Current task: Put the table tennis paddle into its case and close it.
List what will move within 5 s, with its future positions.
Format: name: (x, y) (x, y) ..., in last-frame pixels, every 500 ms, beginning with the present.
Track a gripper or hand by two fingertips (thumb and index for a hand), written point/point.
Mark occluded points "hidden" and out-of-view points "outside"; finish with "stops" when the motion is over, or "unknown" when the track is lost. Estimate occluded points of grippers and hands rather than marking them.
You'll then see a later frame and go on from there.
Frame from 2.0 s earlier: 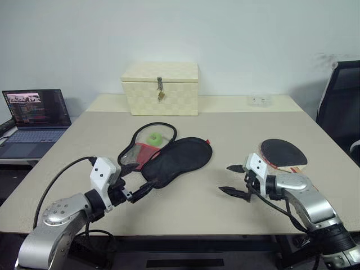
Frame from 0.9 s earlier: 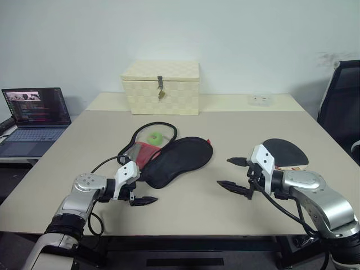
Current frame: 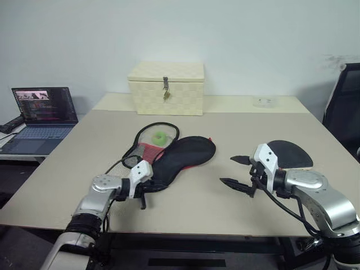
black and red paddle case: (168, 155) (190, 161) (188, 160) (188, 160) (187, 158) (194, 163) (200, 161) stops
green ring zipper pull: (159, 138) (169, 141) (165, 141) (165, 141) (165, 141) (170, 143) (175, 144) stops
left gripper: (164, 182)/(168, 186) (206, 188)/(209, 191) (198, 183)/(203, 189) (165, 172)/(172, 186) (164, 169)/(172, 184) (164, 163)/(173, 178) (167, 162)/(174, 177) (169, 158)/(175, 173) (174, 156)/(180, 172) stops
right gripper: (230, 158)/(219, 179) (237, 162)/(226, 182) (236, 164)/(224, 181) (228, 166)/(213, 171) (215, 165)/(206, 169) (224, 172)/(220, 175) (233, 168)/(229, 172) (243, 160)/(231, 165) (284, 154)/(270, 168) (297, 153)/(283, 170) (300, 155)/(287, 173)

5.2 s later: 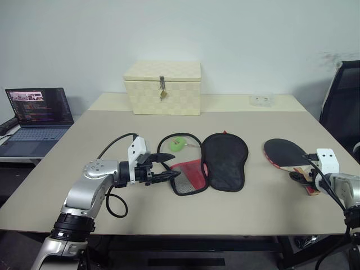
black and red paddle case: (201, 163) (201, 163) (201, 163) (201, 163) (201, 163) (201, 163) (202, 162) (211, 159) (224, 156) (223, 159) (223, 159)
table tennis paddle: (289, 160) (281, 150) (254, 143) (224, 147) (225, 152) stops
left gripper: (175, 156)/(181, 173) (173, 158)/(179, 174) (169, 159)/(176, 174) (166, 160)/(174, 174) (165, 159)/(172, 174) (157, 160)/(162, 170) (153, 161)/(155, 164) (181, 150)/(183, 152) (202, 137)/(203, 139) (185, 147)/(186, 149) (168, 159)/(169, 161)
right gripper: (301, 156)/(289, 174) (291, 152)/(281, 164) (263, 152)/(255, 159) (232, 158)/(225, 163) (230, 157)/(223, 164) (230, 148)/(220, 162) (235, 148)/(222, 163) (243, 147)/(231, 163) (256, 146)/(241, 159) (257, 152)/(241, 158) (249, 161)/(233, 163)

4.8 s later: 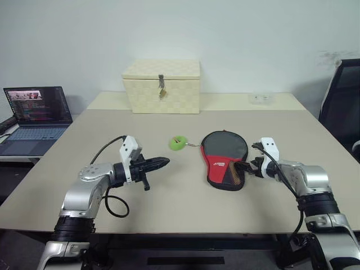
black and red paddle case: (223, 159) (223, 159) (221, 159) (208, 164) (194, 182) (201, 188) (205, 187) (206, 192) (206, 192) (209, 193) (210, 193)
table tennis paddle: (224, 154) (224, 154) (222, 154) (209, 159) (196, 176) (201, 181) (206, 180) (207, 184) (207, 184) (210, 185) (211, 186)
green ring zipper pull: (177, 143) (177, 143) (176, 143) (169, 145) (171, 148) (175, 151) (176, 152) (177, 154) (177, 154) (181, 153) (182, 152)
left gripper: (168, 159)/(170, 161) (167, 160)/(168, 161) (166, 161)/(168, 163) (166, 170)/(168, 173) (165, 192)/(167, 194) (165, 201)/(166, 204) (166, 202)/(167, 204) (167, 196)/(168, 199) (168, 183)/(169, 185) (166, 154)/(176, 162) (171, 145)/(184, 155)
right gripper: (250, 161)/(233, 164) (248, 161)/(232, 163) (232, 163)/(229, 167) (217, 169)/(215, 172) (201, 189)/(200, 191) (210, 193)/(209, 196) (219, 190)/(218, 193) (220, 183)/(217, 190) (227, 150)/(215, 165) (213, 169)/(200, 183) (207, 176)/(194, 189)

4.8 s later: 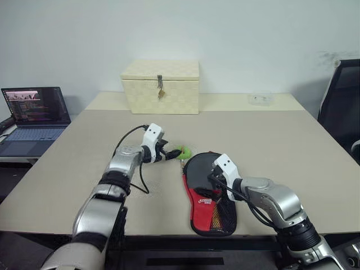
green ring zipper pull: (182, 152) (182, 152) (185, 145) (187, 138) (195, 132) hidden hidden (233, 150) (245, 160) (251, 172) (240, 158)
white handheld controller: hidden hidden hidden hidden hidden hidden (10, 107) (8, 122) hidden hidden hidden
left gripper: (169, 142)/(182, 151) (175, 149)/(187, 160) (180, 143)/(190, 151) (185, 136)/(192, 142) (196, 132)/(200, 136) (206, 137)/(209, 142) (219, 143)/(221, 148) (235, 152)/(235, 157) (247, 162)/(246, 168) (253, 172)/(252, 177) (239, 156)/(238, 163)
right gripper: (207, 176)/(193, 190) (208, 175)/(195, 188) (209, 178)/(195, 191) (210, 181)/(196, 194) (211, 185)/(198, 198) (212, 193)/(198, 205) (212, 199)/(199, 210) (213, 200)/(199, 212) (212, 200)/(198, 212) (210, 200)/(197, 211) (209, 199)/(195, 211)
hand on the left: outside outside outside outside outside outside (10, 100)/(23, 102) (7, 115)/(21, 117) (2, 137)/(6, 141) (1, 141)/(6, 144) outside

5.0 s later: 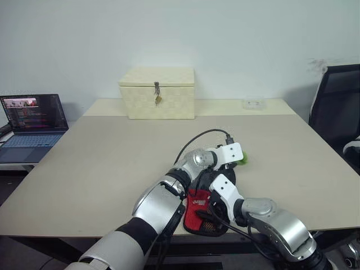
green ring zipper pull: (240, 158) (240, 170) (237, 177) (238, 177) (244, 177) (246, 177) (245, 175) (252, 185) (251, 216) (242, 249) (234, 257)
left gripper: (239, 156)/(238, 163) (235, 156)/(240, 178) (248, 156)/(250, 178) (203, 138)/(206, 157) (206, 158)/(211, 177) (209, 166)/(215, 185) (212, 167)/(218, 187) (214, 168)/(219, 188) (216, 169)/(222, 189) (221, 170)/(227, 190) (211, 169)/(217, 188)
right gripper: (209, 199)/(195, 211) (207, 199)/(193, 211) (204, 198)/(190, 211) (208, 197)/(192, 210) (228, 176)/(216, 193) (239, 171)/(228, 190) (243, 173)/(237, 184) (251, 184)/(248, 190) (252, 216)/(249, 222) (245, 248)/(242, 254) (239, 236)/(235, 244)

